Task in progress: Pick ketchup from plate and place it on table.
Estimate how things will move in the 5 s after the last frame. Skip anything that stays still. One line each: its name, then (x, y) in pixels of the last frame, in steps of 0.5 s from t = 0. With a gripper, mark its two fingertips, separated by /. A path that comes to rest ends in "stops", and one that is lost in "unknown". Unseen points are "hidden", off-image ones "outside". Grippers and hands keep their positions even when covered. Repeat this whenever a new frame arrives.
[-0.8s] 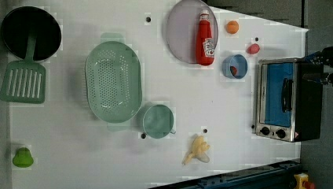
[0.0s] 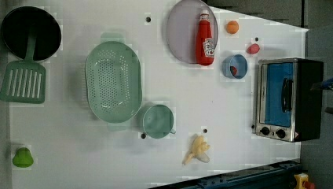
red ketchup bottle: (204, 40) (204, 40) (204, 40) (204, 40) (204, 40) (204, 39) (203, 37) (203, 36) (230, 35) (264, 33) (279, 58)
black robot gripper: (311, 87)/(325, 110) (279, 78)/(295, 95) (248, 69)/(266, 81) (230, 59)/(248, 68) (213, 50)/(230, 55) (205, 48)/(221, 52) (200, 49)/(213, 52) (194, 49)/(205, 52) (218, 49)/(231, 52) (250, 48)/(264, 52) (264, 73)/(279, 76)

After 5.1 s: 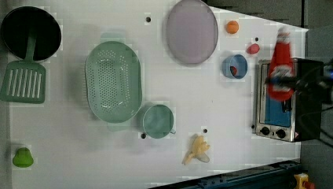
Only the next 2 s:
red ketchup bottle: (281, 66) (234, 94) (223, 96) (216, 96) (216, 95)
black robot gripper: (266, 81)/(280, 85) (224, 103)/(234, 106) (218, 99)/(231, 105) (230, 90)/(245, 101) (247, 84)/(263, 98)

